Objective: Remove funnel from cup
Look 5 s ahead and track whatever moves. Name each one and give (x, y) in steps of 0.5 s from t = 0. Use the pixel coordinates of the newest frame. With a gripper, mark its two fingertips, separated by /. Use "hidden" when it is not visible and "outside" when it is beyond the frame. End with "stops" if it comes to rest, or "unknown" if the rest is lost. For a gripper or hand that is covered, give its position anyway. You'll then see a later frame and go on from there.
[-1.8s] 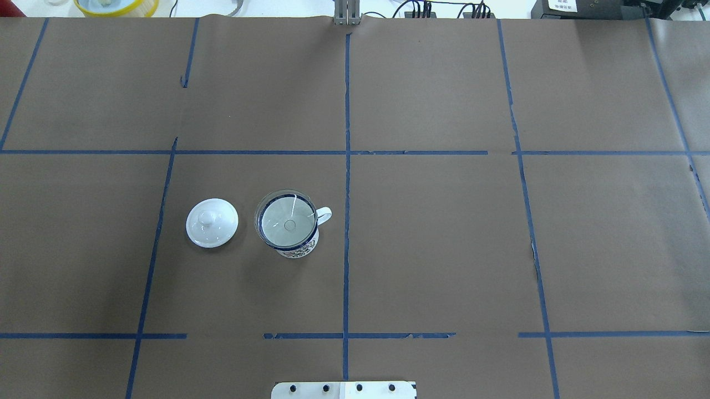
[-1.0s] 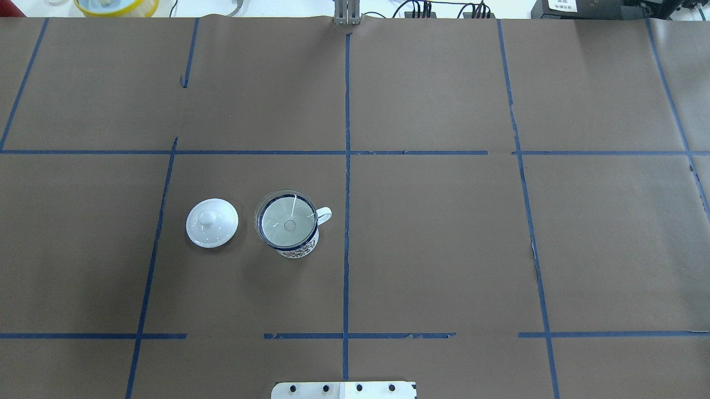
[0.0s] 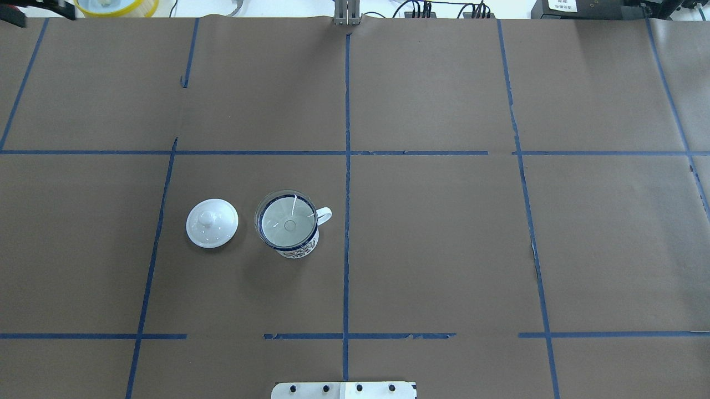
clear glass funnel: (287, 221) (287, 221) (287, 221) (287, 221) (287, 221) (287, 221) (285, 220) (278, 203) (259, 134) (243, 105) (229, 90)
robot's left gripper: (24, 21)/(71, 15) (197, 99)/(243, 86) (275, 160)/(324, 143) (288, 192)/(332, 180) (292, 210)/(332, 200) (300, 214)/(330, 207) (317, 211)/(319, 210) (309, 201)/(311, 200) (283, 111)/(285, 110) (257, 48)/(258, 47) (231, 51)/(232, 49)

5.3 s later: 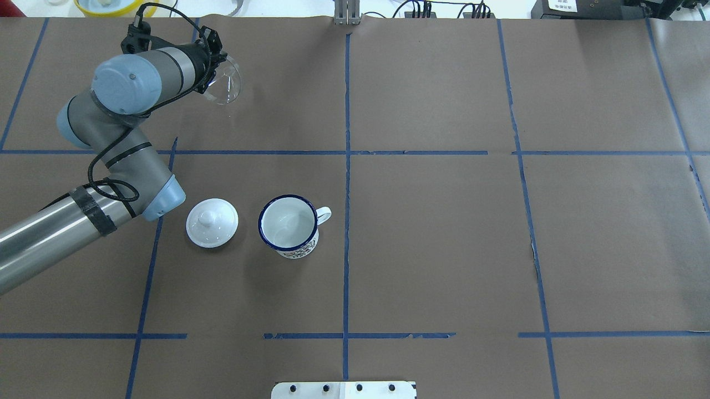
robot's left gripper: (221, 57)/(222, 55) (221, 63)/(221, 62) (220, 72)/(225, 55) (217, 77)/(242, 47) (214, 87)/(254, 69) (189, 113)/(233, 101) (156, 135)/(205, 130) (159, 171)/(207, 168) (169, 202)/(215, 199) (178, 204)/(221, 201) (186, 213)/(227, 210)

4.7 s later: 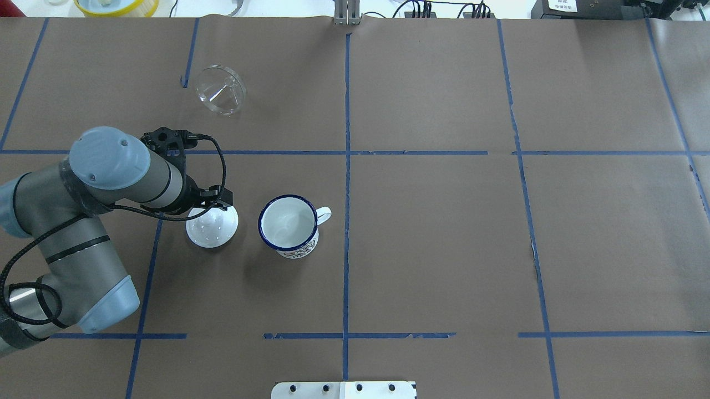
white lid with knob: (212, 223) (212, 223) (214, 223) (217, 218) (243, 211) (283, 210) (287, 218) stops
robot's left gripper: (182, 209)/(224, 206) (188, 214)/(228, 212) (202, 215)/(218, 214) (200, 211)/(217, 209) (228, 199)/(247, 196) (273, 201)/(292, 196) (277, 210)/(294, 205) (273, 212)/(291, 208) stops

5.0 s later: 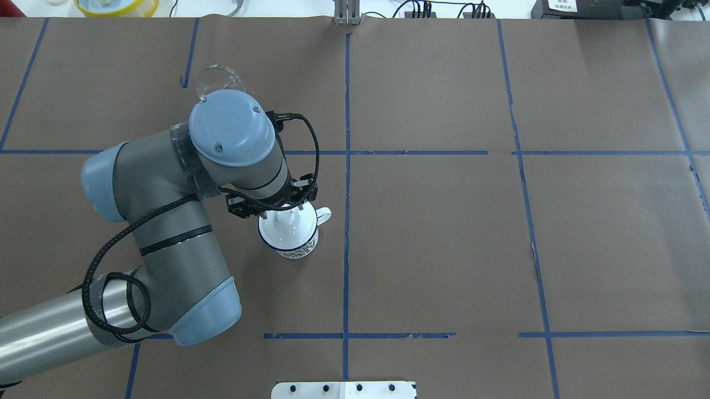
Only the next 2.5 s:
robot's left gripper: (271, 212)/(296, 206) (233, 196)/(283, 189) (95, 129)/(147, 134) outside outside outside

